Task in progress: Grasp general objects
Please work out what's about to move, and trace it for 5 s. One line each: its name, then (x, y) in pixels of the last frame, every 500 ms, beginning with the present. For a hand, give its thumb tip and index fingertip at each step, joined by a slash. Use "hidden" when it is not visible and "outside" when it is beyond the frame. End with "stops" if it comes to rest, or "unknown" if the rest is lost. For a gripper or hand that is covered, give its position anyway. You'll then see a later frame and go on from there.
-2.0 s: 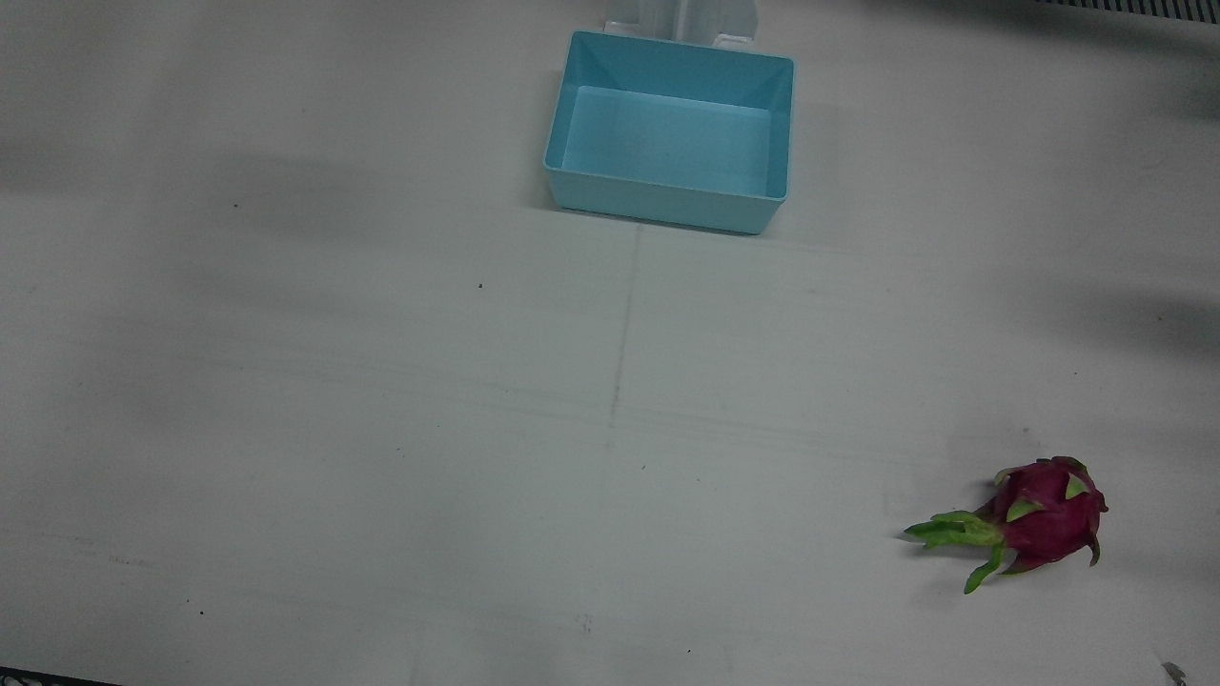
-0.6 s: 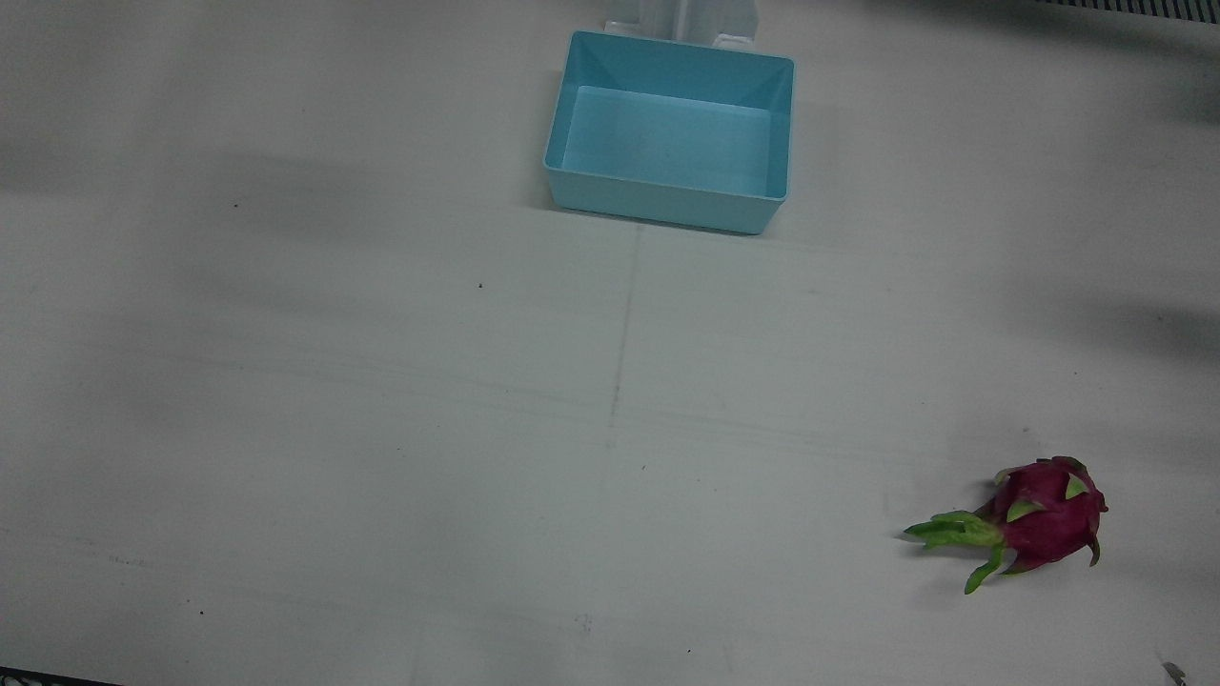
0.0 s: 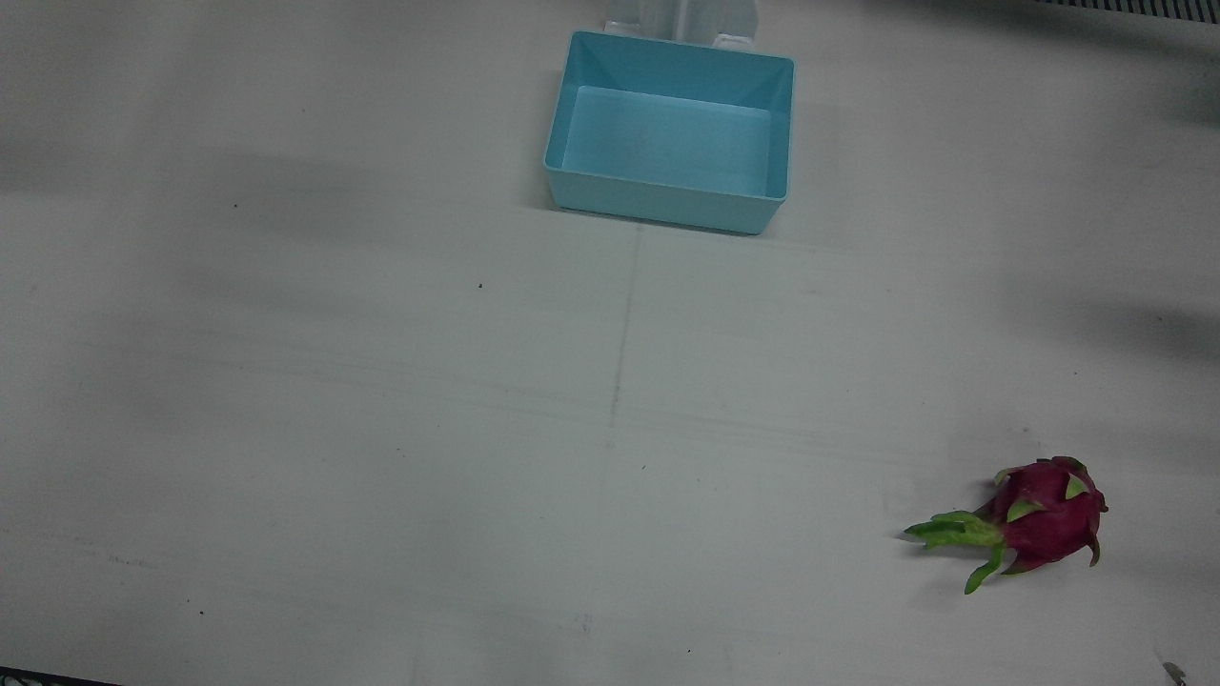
five-fingered robot hand: outside outside outside outside (1183, 348)/(1214, 561) (1114, 366)/(1180, 586) (1046, 384)/(1147, 611) (1020, 400)/(1107, 613) (999, 412)/(1077, 615) (986, 418)/(1061, 618) (980, 429)/(1057, 625)

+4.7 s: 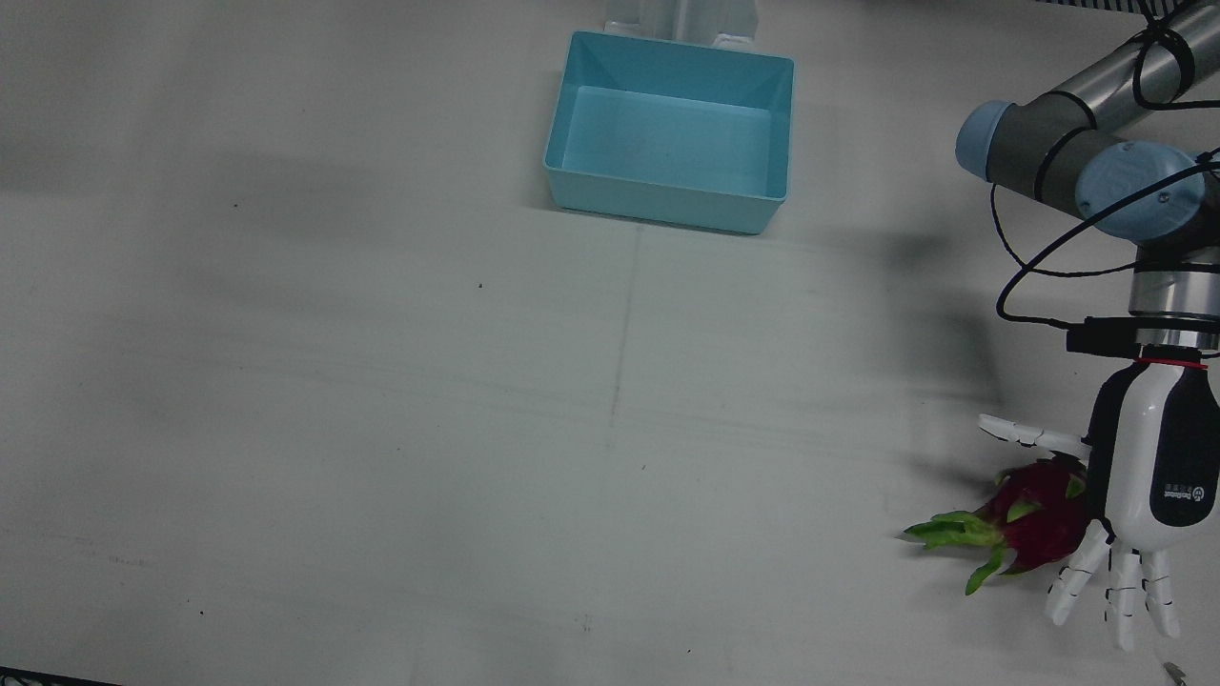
dragon fruit: (1026, 518) (1026, 518) (1026, 518) (1026, 518) (1026, 518) (1028, 517) (1030, 516) (1031, 514) (1029, 513) (1028, 513) (1027, 491)
five-fingered robot hand: (980, 421)/(1054, 619) (980, 435)/(1058, 630) (974, 438)/(1052, 629) (963, 433)/(1039, 621) (953, 429)/(1026, 612) (952, 429)/(1027, 610) (950, 430)/(1028, 608) (949, 431)/(1028, 604) (947, 430)/(1022, 596) (946, 429)/(1016, 587) (956, 444)/(1021, 552)

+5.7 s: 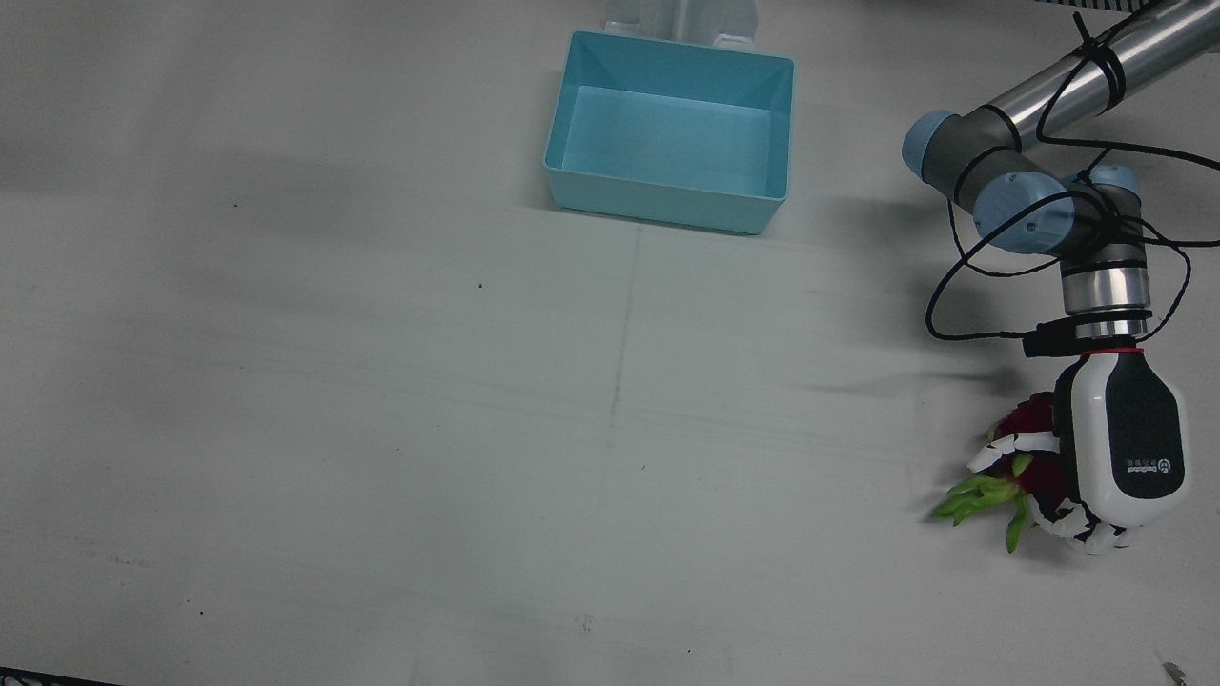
dragon fruit: (1027, 459) (1028, 451) (1029, 443) (1030, 437) (1031, 438) (1035, 440) (1039, 442) (1045, 446) stops
five-fingered robot hand: (972, 467)/(1027, 499) (1003, 469)/(1044, 492) (1035, 471)/(1060, 486) (1043, 460)/(1064, 488) (954, 394)/(1015, 531) (982, 388)/(1069, 541) (1012, 383)/(1125, 551) (1017, 377)/(1138, 529) (1022, 372)/(1149, 508) (993, 378)/(1118, 517) (975, 382)/(1097, 522)

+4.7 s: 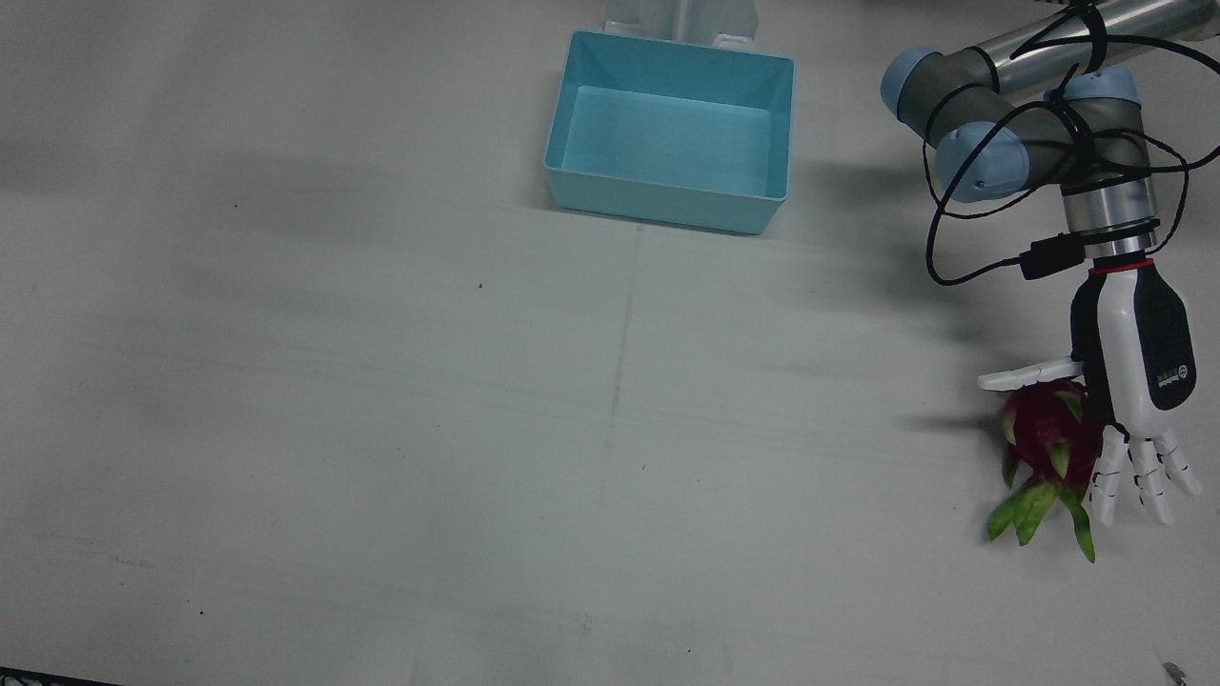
dragon fruit: (1052, 450) (1051, 450) (1051, 450) (1048, 448) (1047, 446) (1047, 448) (1048, 449) (1045, 445) (1034, 431) (1024, 418) (1046, 412)
five-fingered robot hand: (980, 381)/(1104, 522) (972, 382)/(1092, 521) (964, 383)/(1080, 521) (955, 378)/(1072, 515) (951, 375)/(1071, 509) (954, 380)/(1074, 511) (957, 384)/(1077, 512) (968, 392)/(1071, 502) (993, 406)/(1050, 476) (1017, 421)/(1028, 449) (1049, 421)/(1057, 453)

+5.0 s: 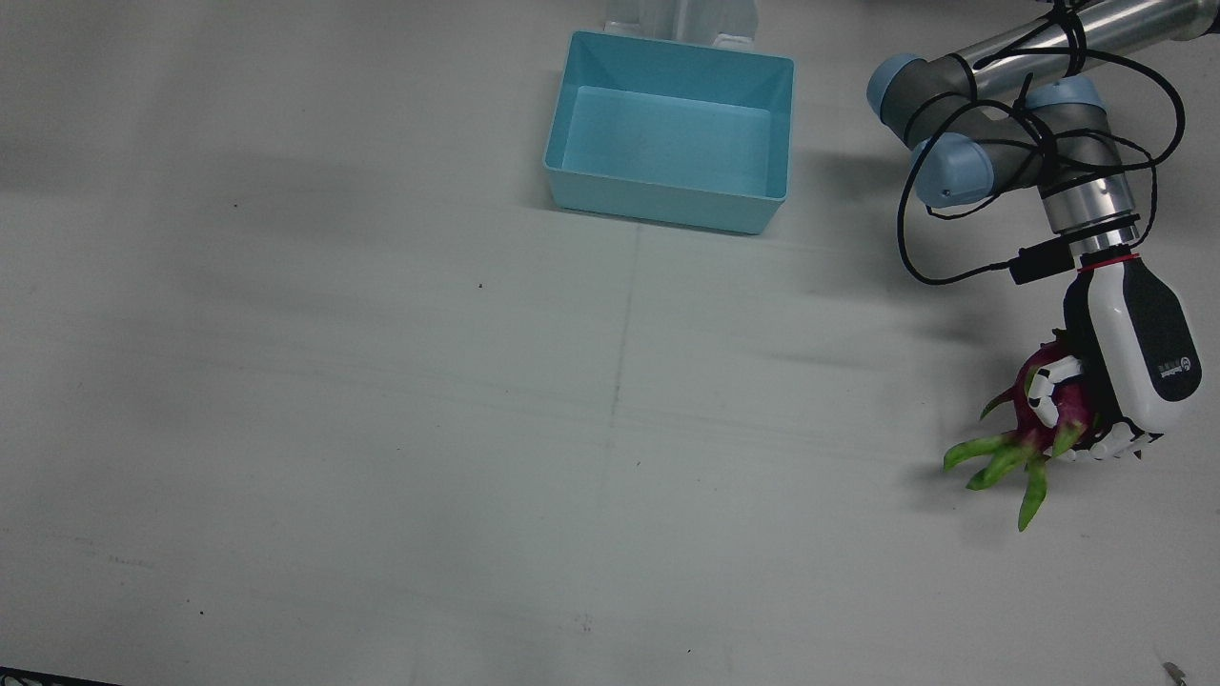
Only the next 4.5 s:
dragon fruit: (1047, 412) (1036, 426) (1026, 440) (1006, 431) (933, 307) (814, 122) (746, 19) hidden hidden hidden
five-fingered robot hand: (1050, 421)/(1058, 454) (1056, 427)/(1032, 468) (1061, 432)/(1006, 483) (1051, 405)/(971, 473) (972, 238)/(888, 341) (878, 70)/(766, 139) (816, 0)/(695, 23) outside outside outside

